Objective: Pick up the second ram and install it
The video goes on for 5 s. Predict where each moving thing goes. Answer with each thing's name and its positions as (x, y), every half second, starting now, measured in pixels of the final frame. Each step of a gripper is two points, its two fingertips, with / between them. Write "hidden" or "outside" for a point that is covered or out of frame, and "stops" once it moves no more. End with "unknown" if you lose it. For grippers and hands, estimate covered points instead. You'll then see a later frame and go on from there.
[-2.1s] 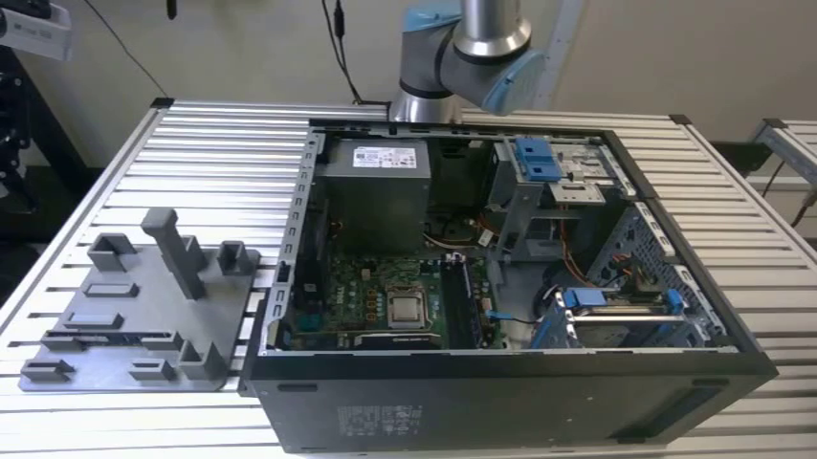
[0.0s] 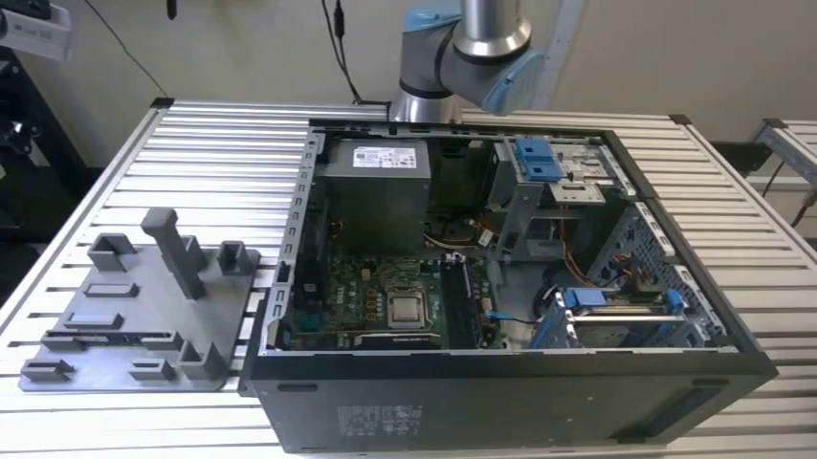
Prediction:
gripper: (38, 194)/(13, 227) (41, 195)/(17, 227) (44, 198)/(20, 230) (48, 204)/(25, 237) (53, 211)/(31, 243) (57, 217)/(36, 249) (62, 222)/(41, 255) (66, 228)/(46, 260) (69, 233)/(49, 265) (72, 237)/(53, 269) (74, 242)/(56, 274)

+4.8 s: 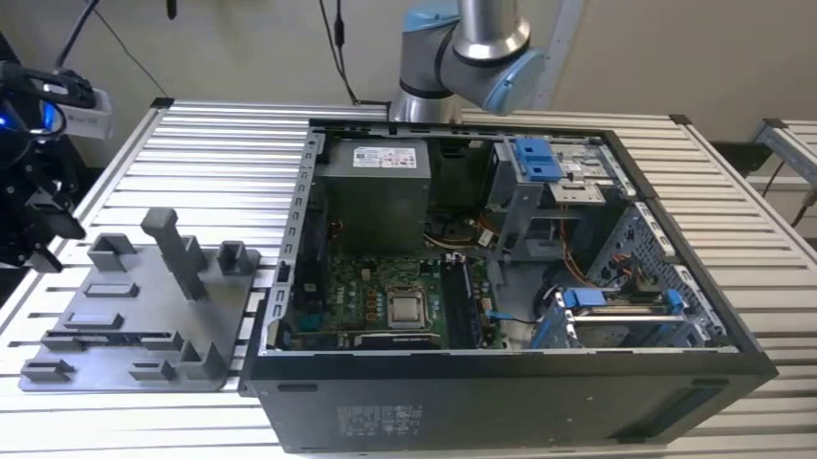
gripper: (74, 240)/(55, 272) (75, 245)/(57, 278) (76, 256)/(58, 289) (78, 264)/(61, 297) (82, 271)/(65, 304) (86, 277)/(69, 309) (89, 282)/(73, 315) (93, 288)/(77, 320) (96, 293)/(82, 325) (100, 298)/(86, 330) (104, 302)/(90, 335)

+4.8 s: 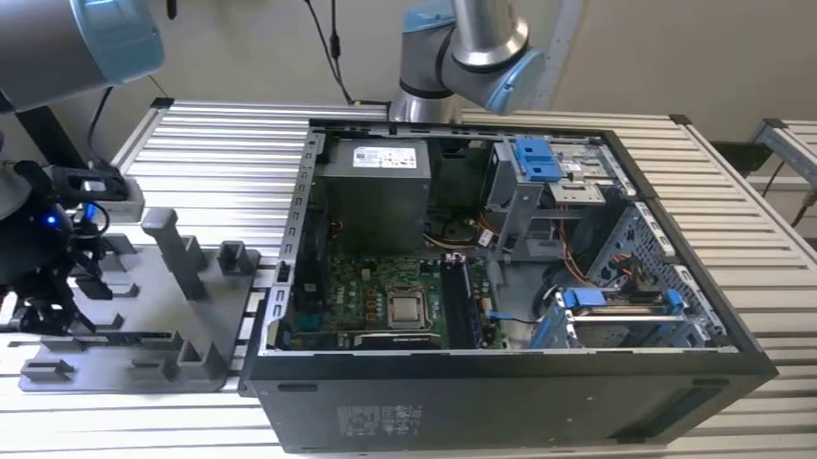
gripper: (102, 301)/(88, 333) (106, 305)/(93, 337) (108, 312)/(96, 344) (111, 319)/(98, 351) (113, 322)/(101, 354) (116, 324)/(104, 355) (117, 324)/(105, 355) (117, 324)/(106, 355) (115, 332)/(109, 347) stops

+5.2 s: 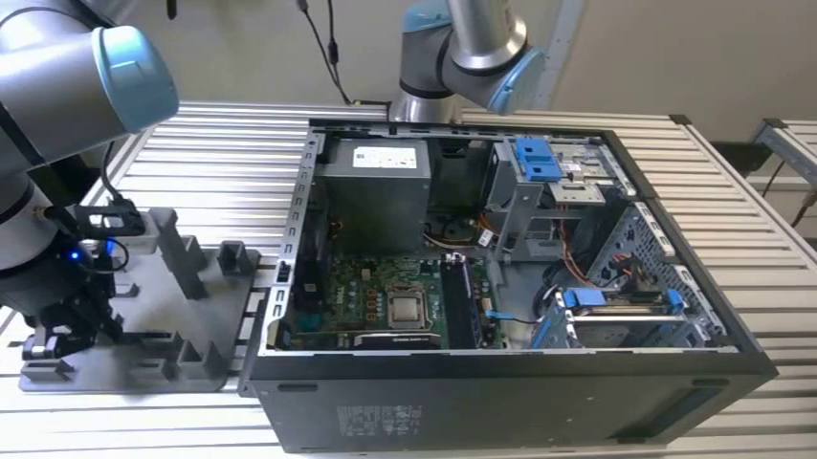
RAM stick: (111, 339) (111, 338) (111, 337) (110, 337) (108, 334) (106, 331) (104, 329) (102, 326) (99, 323) (97, 319) (94, 316)
gripper: (113, 337)/(111, 342) (113, 338)/(112, 341) (113, 338)/(112, 341) (113, 338)/(112, 341) (111, 336)/(110, 339) (108, 332)/(107, 336) (106, 329)/(105, 333) (102, 326)/(101, 329) (101, 324)/(100, 327) (98, 321)/(97, 324) (95, 317)/(93, 320)

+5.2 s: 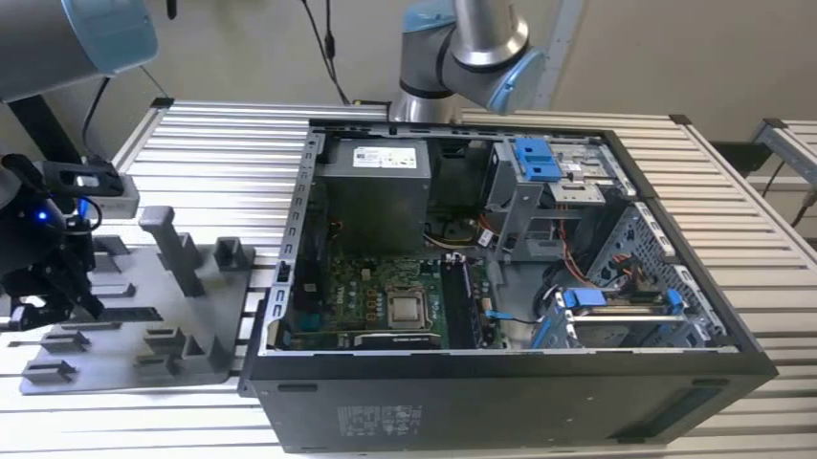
RAM stick: (93, 315) (89, 309) (84, 303) (81, 299) (77, 293) (73, 285) (68, 277) (64, 268) (58, 259) (49, 247) (40, 233)
gripper: (93, 315)/(91, 318) (89, 310)/(87, 313) (84, 305)/(83, 308) (80, 299)/(79, 303) (77, 293)/(75, 296) (73, 286)/(71, 289) (67, 277)/(66, 280) (62, 267)/(61, 271) (56, 258)/(54, 261) (48, 247)/(46, 250) (38, 235)/(36, 238)

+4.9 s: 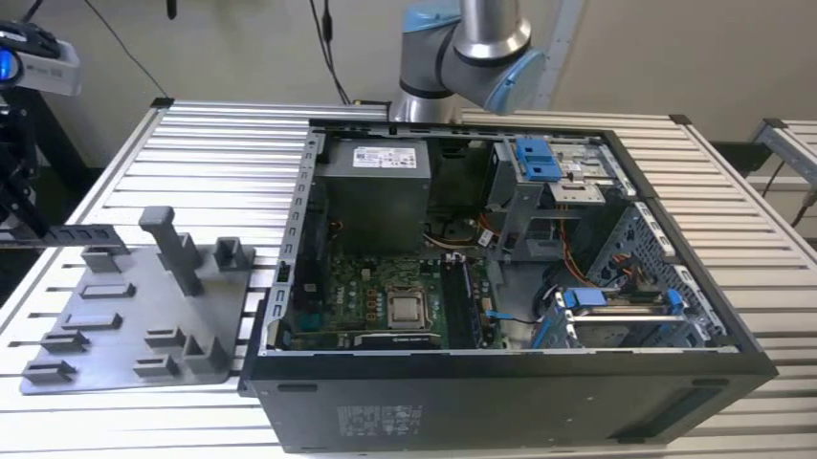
RAM stick: (42, 236) (31, 222) (23, 213) (21, 210) (18, 207) (28, 207) (42, 207) (57, 207) (75, 207) (93, 207) (112, 207)
gripper: (41, 238)/(38, 241) (28, 223)/(26, 227) (18, 212)/(16, 215) (13, 206)/(11, 209) (13, 206)/(11, 209) (18, 205)/(16, 209) (37, 205)/(34, 209) (52, 205)/(50, 209) (68, 205)/(67, 208) (87, 205)/(85, 208) (106, 205)/(105, 208)

